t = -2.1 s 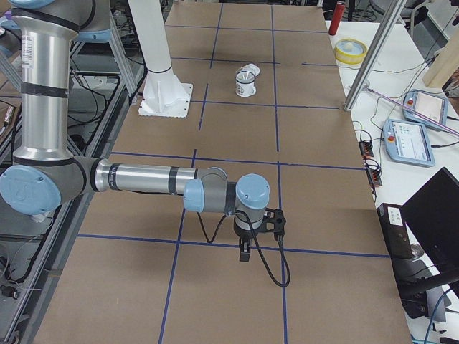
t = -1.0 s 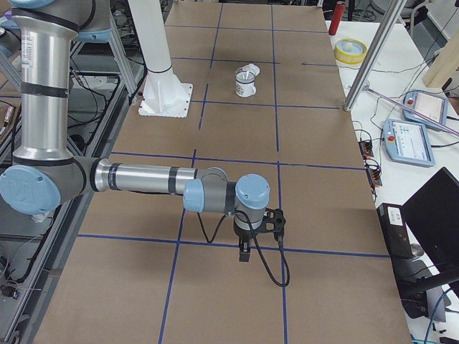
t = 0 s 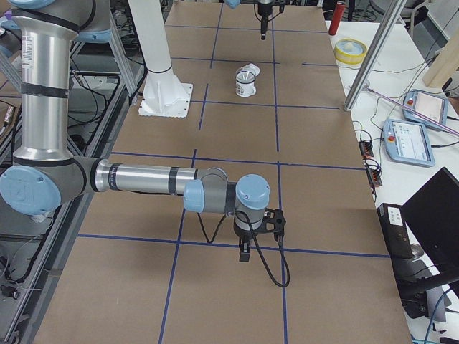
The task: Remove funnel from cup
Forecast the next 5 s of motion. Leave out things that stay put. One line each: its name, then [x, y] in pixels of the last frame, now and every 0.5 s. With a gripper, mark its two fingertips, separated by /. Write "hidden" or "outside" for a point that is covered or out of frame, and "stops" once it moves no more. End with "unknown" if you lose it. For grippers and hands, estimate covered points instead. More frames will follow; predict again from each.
clear glass funnel: [245, 76] [245, 76] [245, 76] [245, 76] [245, 72] [250, 62] [269, 55] [291, 52] [304, 52] [301, 58] [298, 65]
robot's left gripper: [263, 34]/[262, 41] [254, 50]/[250, 58] [244, 66]/[242, 75] [243, 71]/[241, 76] [243, 71]/[243, 72] [249, 59]/[249, 60] [262, 43]/[262, 43] [287, 46]/[288, 46] [306, 49]/[306, 49] [301, 60]/[301, 60] [295, 65]/[295, 65]

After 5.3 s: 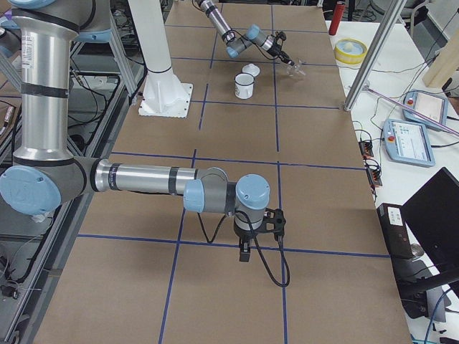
robot's left gripper: [291, 67]/[292, 67] [289, 68]/[290, 68] [288, 61]/[288, 66] [275, 47]/[274, 52] [261, 49]/[260, 56] [254, 58]/[254, 65] [256, 63]/[256, 71] [255, 63]/[255, 71] [254, 62]/[254, 70] [252, 64]/[252, 71] [250, 66]/[250, 72]

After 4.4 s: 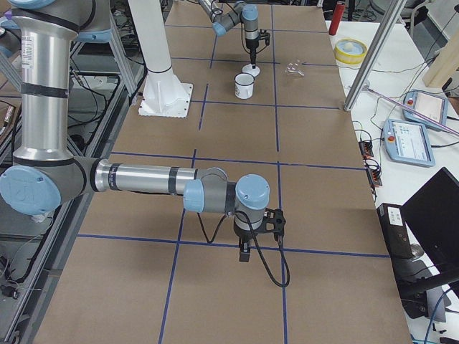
white lid with knob: [251, 70] [251, 70] [251, 70] [251, 70] [248, 62] [247, 64] [245, 66] [244, 68] [244, 71] [244, 75] [244, 76]
robot's left gripper: [252, 63]/[252, 71] [250, 66]/[250, 72] [249, 68]/[249, 72] [249, 68]/[249, 71] [246, 55]/[246, 58] [242, 48]/[242, 51] [241, 58]/[241, 62] [246, 67]/[246, 71] [243, 72]/[244, 76] stops

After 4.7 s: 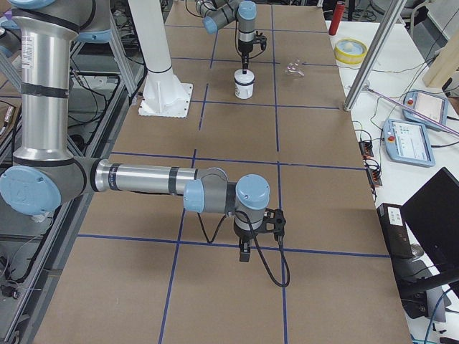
robot's left gripper: [243, 72]/[243, 76] [242, 73]/[242, 77] [242, 73]/[242, 77] [242, 68]/[242, 77] [241, 68]/[241, 77] [236, 73]/[235, 82] [233, 75]/[232, 84] [233, 76]/[232, 85] [233, 77]/[231, 85] [232, 75]/[231, 83] [242, 54]/[242, 61]

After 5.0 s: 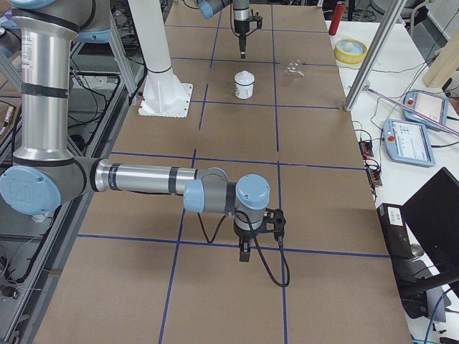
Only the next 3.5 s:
robot's left gripper: [242, 54]/[242, 61] [266, 32]/[263, 39] [282, 7]/[278, 13] outside outside stops

